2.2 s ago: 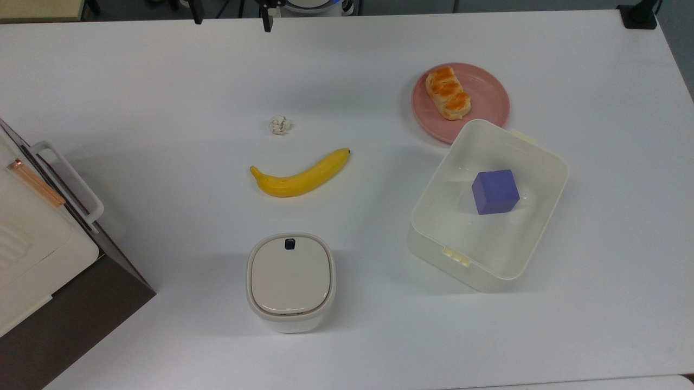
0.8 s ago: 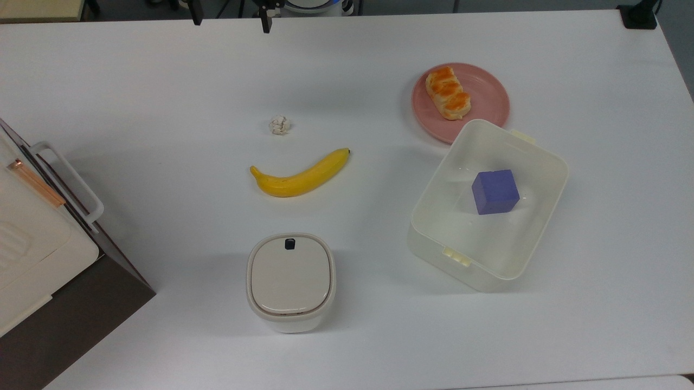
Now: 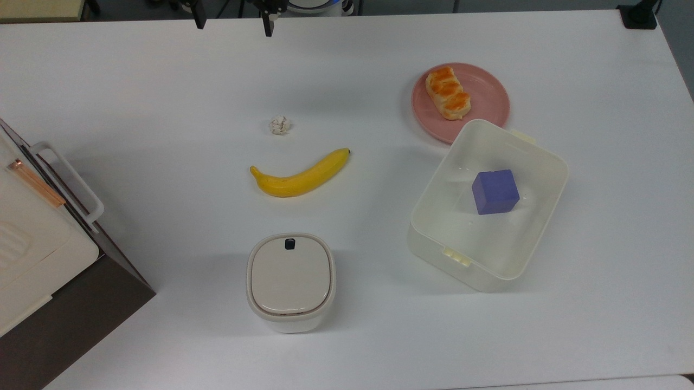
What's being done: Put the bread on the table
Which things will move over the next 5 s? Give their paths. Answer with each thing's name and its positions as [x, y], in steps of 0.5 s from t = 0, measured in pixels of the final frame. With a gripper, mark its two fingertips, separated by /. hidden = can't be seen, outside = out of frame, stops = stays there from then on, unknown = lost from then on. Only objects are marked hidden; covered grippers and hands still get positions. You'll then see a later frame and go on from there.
gripper: [205, 23]/[266, 29] [221, 29]/[282, 34] [307, 49]/[365, 44] [377, 64]/[428, 54] [397, 58]/[441, 48] [405, 61]/[446, 49] [411, 72]/[450, 59] [419, 88]/[457, 73] [429, 100]/[467, 84] [436, 103]/[462, 91] [446, 101]/[458, 95]

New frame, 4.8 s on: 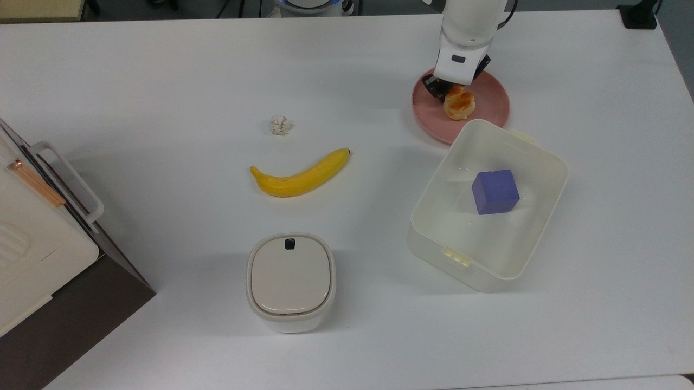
golden bread roll: [454, 94] [444, 92] [374, 101] [272, 109] [180, 92] [161, 88] [173, 101] stops
gripper: [444, 101]/[457, 95] [437, 98]/[451, 92] [370, 107]/[386, 104] [270, 111]/[287, 113] [164, 86]/[179, 92] [159, 86]/[174, 92] [168, 98]/[186, 103] [154, 91]/[193, 103] [170, 99]/[214, 110] [232, 89]/[287, 95] [261, 56]/[320, 61]

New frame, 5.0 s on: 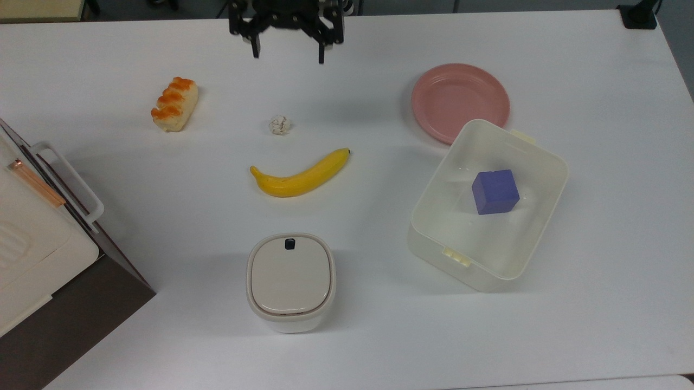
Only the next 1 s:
gripper: [260, 55]/[319, 59] [233, 34]/[294, 44] [221, 13]/[284, 25]

